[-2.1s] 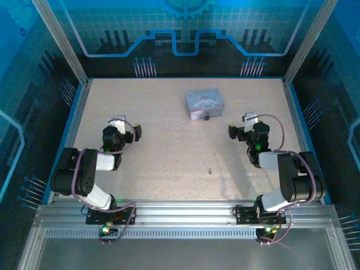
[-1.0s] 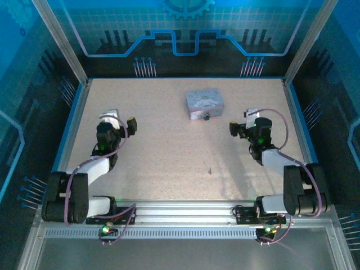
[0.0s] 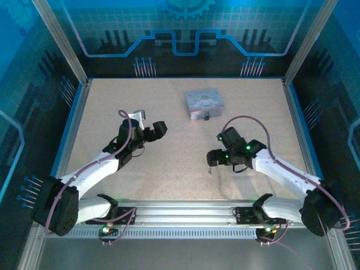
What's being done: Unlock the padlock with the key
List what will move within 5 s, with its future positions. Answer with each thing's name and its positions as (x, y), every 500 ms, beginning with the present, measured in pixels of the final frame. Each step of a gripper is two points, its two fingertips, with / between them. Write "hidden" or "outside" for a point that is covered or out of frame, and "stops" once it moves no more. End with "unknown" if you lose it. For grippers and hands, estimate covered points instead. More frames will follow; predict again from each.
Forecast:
small silver key: (210, 171) (210, 171) hidden hidden (210, 171) (210, 171) (210, 171) hidden hidden hidden (191, 132)
robot's left gripper: (149, 129)/(164, 124) (150, 129)/(166, 125) (150, 129)/(165, 125) (150, 129)/(165, 125) (150, 129)/(165, 125) (150, 129)/(166, 125) (150, 129)/(166, 125) (150, 129)/(166, 125) (152, 126)/(167, 122) (163, 124)/(174, 117) (178, 121)/(182, 114)
robot's right gripper: (211, 159)/(228, 157) (205, 171)/(218, 168) (208, 173)/(214, 172) (206, 171)/(211, 170) (208, 171)/(212, 170) (208, 170)/(212, 170) (210, 173)/(213, 172) (211, 172)/(211, 172) (210, 163)/(210, 163) (204, 145)/(204, 145) (193, 132)/(193, 132)

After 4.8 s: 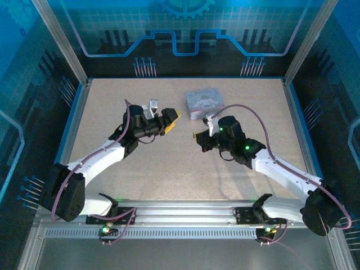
small silver key: (193, 135) (186, 127) (186, 126) (186, 126) (186, 124) (185, 118) (184, 109) stops
robot's left gripper: (174, 123)/(180, 115) (183, 121)/(186, 115) (186, 121)/(188, 117) (187, 121)/(188, 118) (187, 120)/(188, 119) (188, 113)/(188, 113) (187, 102)/(187, 102) stops
robot's right gripper: (196, 135)/(196, 135) (189, 128)/(189, 128) (187, 127)/(187, 127) (187, 126)/(187, 126) (187, 126)/(187, 126) (191, 120)/(195, 119) (194, 114)/(199, 111) (186, 112)/(189, 110) stops

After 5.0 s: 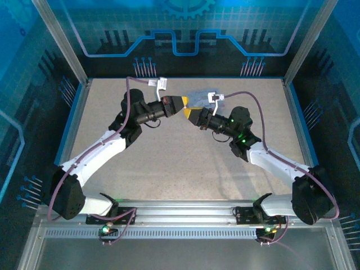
small silver key: (184, 107) (184, 107) (184, 107) (195, 113) (208, 121) (225, 127) (231, 129) (232, 130) (232, 130) stops
blue and pink tin box: (205, 103) (205, 103) (205, 103) (205, 103) (205, 103) (205, 103) (205, 103) (206, 104) (207, 109) (205, 120) (202, 130)
robot's left gripper: (188, 99)/(188, 99) (188, 99)/(188, 99) (188, 99)/(188, 99) (186, 100)/(190, 100) (188, 98)/(194, 99) (206, 103)/(214, 104) (211, 104)/(223, 109) (214, 105)/(227, 112) (213, 110)/(224, 119) (203, 124)/(213, 134) (197, 137)/(207, 146)
robot's right gripper: (185, 111)/(186, 110) (185, 110)/(186, 109) (185, 109)/(185, 109) (190, 112)/(190, 112) (210, 125)/(210, 125) (227, 131)/(227, 131) (233, 133)/(233, 133) (233, 133)/(233, 133) (234, 133)/(234, 133) (232, 133)/(232, 133) (230, 134)/(230, 134)

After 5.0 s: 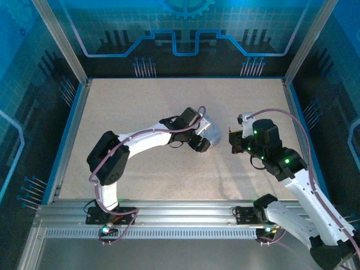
small silver key: (229, 130) (218, 136) (208, 131) (200, 119) (193, 118) (185, 117) (182, 117) stops
robot's left gripper: (197, 137)/(207, 146) (190, 132)/(202, 137) (178, 135)/(189, 138) (181, 137)/(189, 141) (181, 138)/(188, 141) (182, 139)/(188, 143) (178, 138)/(185, 143) (179, 138)/(186, 143) (183, 139)/(188, 143) stops
robot's right gripper: (230, 134)/(230, 134) (219, 138)/(219, 138) (208, 134)/(208, 134) (201, 122)/(201, 122) (188, 120)/(188, 120) (184, 119)/(184, 119) stops

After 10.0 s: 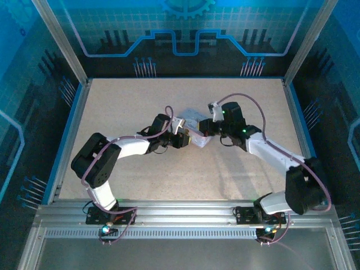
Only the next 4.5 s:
small silver key: (197, 123) (199, 138) (196, 134) (199, 142) (200, 147) (194, 145) (192, 143) stops
robot's right gripper: (198, 125)/(198, 125) (201, 140)/(201, 140) (199, 136)/(199, 136) (201, 148)/(201, 148) (202, 151)/(202, 151) (196, 148)/(196, 148) (194, 146)/(194, 146) stops

